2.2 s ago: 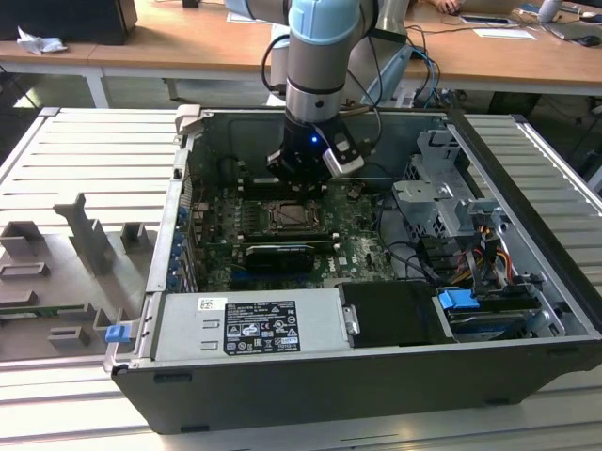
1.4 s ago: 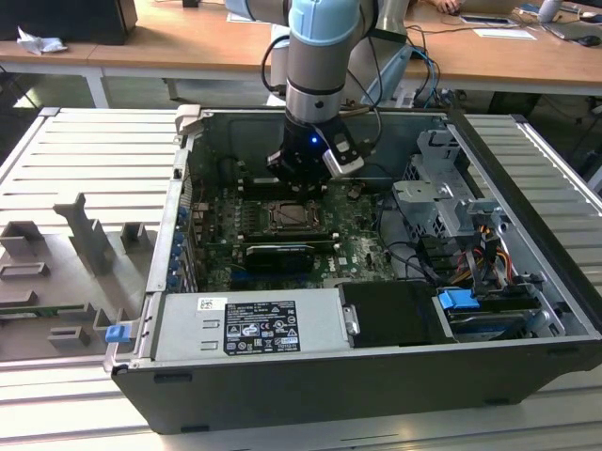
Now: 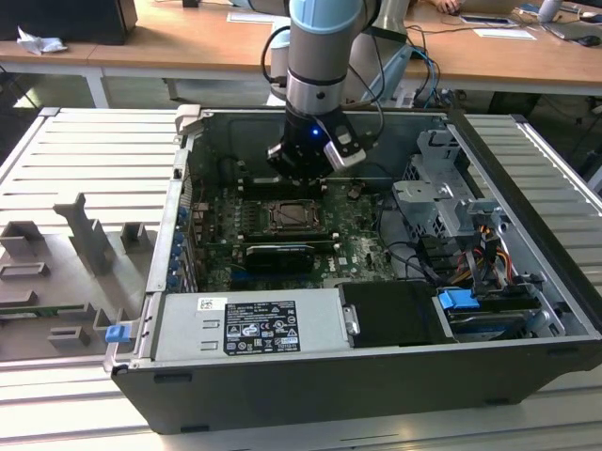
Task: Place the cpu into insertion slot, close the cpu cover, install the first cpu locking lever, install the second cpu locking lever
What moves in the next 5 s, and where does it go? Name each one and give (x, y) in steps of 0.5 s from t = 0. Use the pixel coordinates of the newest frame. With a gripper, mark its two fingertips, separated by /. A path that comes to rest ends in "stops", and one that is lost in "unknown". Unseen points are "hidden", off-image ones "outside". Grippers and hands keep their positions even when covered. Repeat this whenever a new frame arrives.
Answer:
gripper: (302, 195)/(302, 195) (302, 196)/(302, 196) (302, 196)/(302, 196) (303, 197)/(302, 197) (303, 198)/(302, 198) (303, 196)/(303, 196) (304, 184)/(303, 184) (304, 192)/(304, 192) (304, 199)/(304, 199) (305, 208)/(305, 208) (305, 215)/(305, 215)

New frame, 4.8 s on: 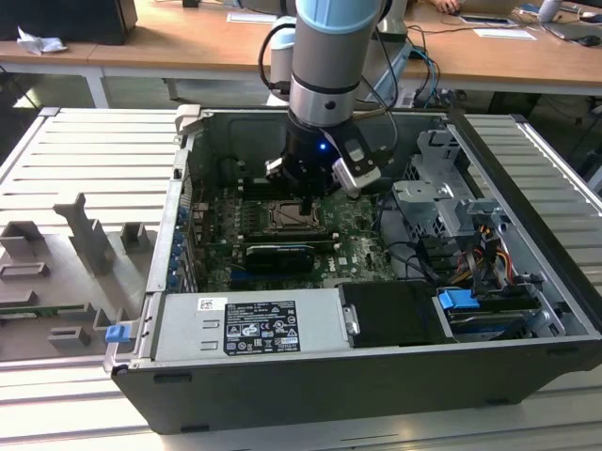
gripper: (305, 213)/(305, 213) (305, 218)/(304, 218) (297, 221)/(297, 221) (286, 223)/(286, 223) (283, 227)/(283, 227) (280, 227)/(280, 227) (277, 226)/(276, 226) (275, 227)/(274, 227) stops

